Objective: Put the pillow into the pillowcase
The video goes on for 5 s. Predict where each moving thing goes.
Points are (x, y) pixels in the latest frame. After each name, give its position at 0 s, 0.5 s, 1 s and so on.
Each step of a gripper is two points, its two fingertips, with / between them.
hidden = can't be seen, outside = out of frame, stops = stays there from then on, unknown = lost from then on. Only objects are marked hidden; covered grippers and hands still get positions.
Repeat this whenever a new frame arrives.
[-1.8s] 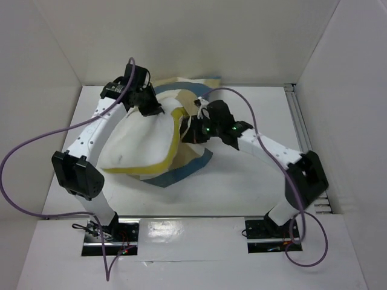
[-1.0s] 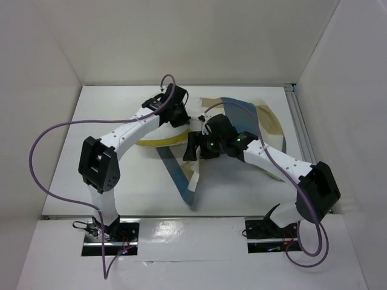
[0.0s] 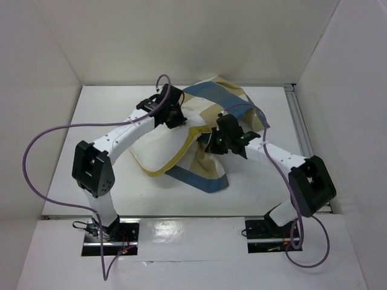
white pillow with yellow edge: (177, 135) (172, 121) (152, 164) (154, 144) (158, 121) (180, 134) (185, 137) (186, 137) (210, 145) (210, 147) (223, 141)
blue, tan and cream checked pillowcase: (213, 130) (182, 83) (158, 122) (176, 129) (196, 135) (223, 135) (227, 137) (227, 136) (228, 123) (225, 121) (227, 125)
robot's left gripper: (184, 123)/(184, 123) (178, 81)/(178, 81) (169, 148)/(169, 148) (171, 137)/(171, 137) (172, 113)/(172, 113) (189, 127)/(189, 127) (169, 110)/(185, 106) (151, 126)/(151, 126) (159, 158)/(174, 156) (138, 152)/(153, 146) (169, 156)/(182, 155)
robot's right gripper: (206, 150)/(206, 150) (188, 100)/(188, 100) (192, 166)/(192, 166) (185, 155)/(185, 155) (173, 169)/(173, 169) (189, 157)/(205, 159) (211, 141)/(226, 148) (201, 149)/(212, 152) (215, 112)/(235, 116) (184, 143)/(185, 143) (208, 120)/(208, 120)

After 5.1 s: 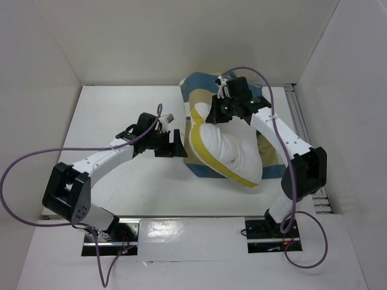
white pillow with yellow edge: (226, 140) (229, 143) (232, 138) (231, 134) (206, 145) (207, 145) (206, 153) (204, 161) (198, 149) (193, 137) (188, 153)
blue, tan and cream checked pillowcase: (227, 126) (227, 127) (228, 126) (224, 126) (194, 131) (193, 134) (199, 138) (202, 142) (189, 135) (174, 127) (179, 141)
robot's left gripper: (174, 156)/(187, 155) (177, 153)/(192, 154) (194, 152)/(194, 152) (203, 137)/(203, 137) (182, 153)/(182, 153) (177, 155)/(177, 155) (170, 160)/(170, 160) (167, 163)/(167, 163) (164, 144)/(164, 144) (164, 149)/(164, 149) (150, 128)/(157, 132)
robot's right gripper: (207, 121)/(207, 121) (209, 124)/(209, 124) (213, 123)/(213, 123) (216, 98)/(216, 98) (187, 130)/(187, 130) (185, 110)/(185, 110) (192, 133)/(207, 129) (182, 156)/(198, 151) (194, 102)/(194, 102) (173, 139)/(173, 139) (163, 148)/(179, 142)

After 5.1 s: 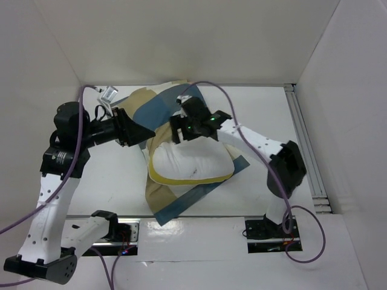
white pillow with yellow edge: (189, 152) (185, 151) (161, 159) (156, 161) (155, 155) (164, 144) (178, 136) (172, 117) (194, 121) (203, 137) (206, 143)
blue, tan and cream checked pillowcase: (179, 145) (179, 146) (162, 147) (157, 147) (158, 145) (172, 139) (190, 133) (191, 117) (203, 134) (210, 139) (213, 141)
robot's left gripper: (151, 130)/(156, 132) (162, 142)/(169, 141) (167, 150)/(182, 152) (170, 158)/(188, 163) (175, 153)/(175, 153) (177, 123)/(177, 123) (190, 132)/(190, 132) (186, 104)/(186, 104) (207, 108)/(207, 108) (215, 137)/(227, 137) (174, 145)/(191, 146)
robot's right gripper: (173, 140)/(189, 135) (216, 151)/(227, 152) (197, 151)/(211, 153) (207, 154)/(222, 157) (194, 156)/(209, 156) (192, 134)/(192, 134) (204, 166)/(204, 166) (183, 118)/(183, 118) (206, 163)/(206, 163) (209, 173)/(223, 172) (205, 155)/(223, 155)

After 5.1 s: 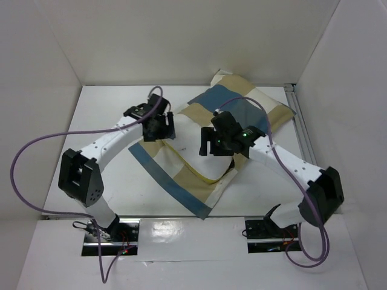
white pillow with yellow edge: (206, 143) (207, 143) (209, 148) (210, 138) (209, 131) (209, 128) (205, 119) (196, 104) (198, 100) (185, 102) (190, 121)
blue, tan and cream checked pillowcase: (213, 141) (213, 142) (213, 144) (217, 140) (218, 137) (219, 134) (213, 125) (202, 117) (196, 114) (188, 120) (191, 128)
robot's left gripper: (157, 140)/(174, 138) (156, 135)/(169, 130) (141, 163)/(157, 156) (144, 177)/(160, 169) (154, 181)/(170, 173) (172, 165)/(172, 165) (159, 141)/(159, 141) (157, 99)/(157, 99) (155, 105)/(155, 105) (151, 102)/(151, 102) (144, 129)/(144, 129)
robot's right gripper: (200, 153)/(217, 153) (211, 161)/(226, 163) (184, 155)/(203, 147) (196, 149)/(196, 149) (193, 133)/(193, 133) (194, 131)/(194, 131) (195, 118)/(195, 118) (194, 88)/(194, 88) (200, 91)/(201, 91) (181, 95)/(181, 95) (189, 122)/(189, 122)

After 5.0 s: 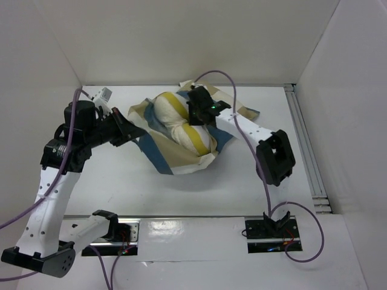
white pillow with yellow edge: (190, 121) (216, 140) (227, 144) (227, 144) (229, 143) (229, 141) (228, 133) (225, 124) stops
blue, tan and cream checked pillowcase: (191, 128) (212, 142) (234, 151) (236, 151) (236, 151) (236, 151) (234, 147) (232, 143) (232, 141) (229, 141) (227, 141)
robot's left gripper: (144, 130)/(144, 130) (138, 138)/(138, 138) (144, 145)/(153, 142) (177, 158)/(188, 154) (178, 161)/(178, 161) (175, 160)/(175, 160) (186, 139)/(193, 137) (189, 148)/(201, 145) (202, 144)/(207, 142) (186, 145)/(186, 145) (181, 143)/(182, 143)
robot's right gripper: (193, 122)/(193, 122) (209, 141)/(209, 141) (210, 147)/(211, 147) (207, 145)/(218, 144) (197, 154)/(216, 149) (211, 149)/(212, 149) (214, 128)/(215, 128) (207, 122)/(208, 122) (207, 118)/(208, 118) (211, 119)/(212, 119) (211, 119)/(212, 119)

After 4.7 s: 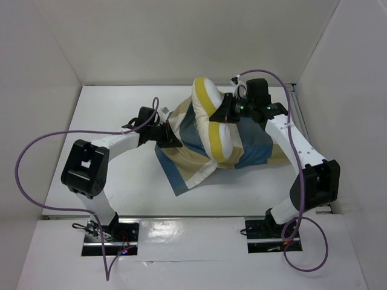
white pillow with yellow edge: (222, 122) (224, 122) (224, 122) (224, 122) (223, 122) (223, 121) (222, 123) (221, 124) (221, 125) (223, 126) (229, 127)
blue, tan and cream checked pillowcase: (225, 141) (228, 141) (229, 141) (230, 141) (230, 141) (230, 140) (229, 141) (228, 143) (228, 144) (230, 142) (235, 139)
robot's left gripper: (181, 145)/(181, 145) (184, 138)/(192, 136) (196, 145)/(204, 142) (200, 145)/(209, 139) (203, 141)/(214, 135) (205, 133)/(209, 131) (202, 138)/(202, 138) (196, 136)/(196, 136) (187, 142)/(187, 142) (182, 141)/(182, 141) (171, 129)/(171, 129)
robot's right gripper: (211, 119)/(212, 119) (211, 119)/(213, 119) (210, 120)/(211, 120) (209, 120)/(210, 120) (207, 120)/(208, 121) (207, 119)/(209, 119) (206, 123)/(208, 123) (209, 120)/(210, 121) (208, 122)/(210, 122) (210, 124)/(211, 124) (214, 128)/(215, 129)

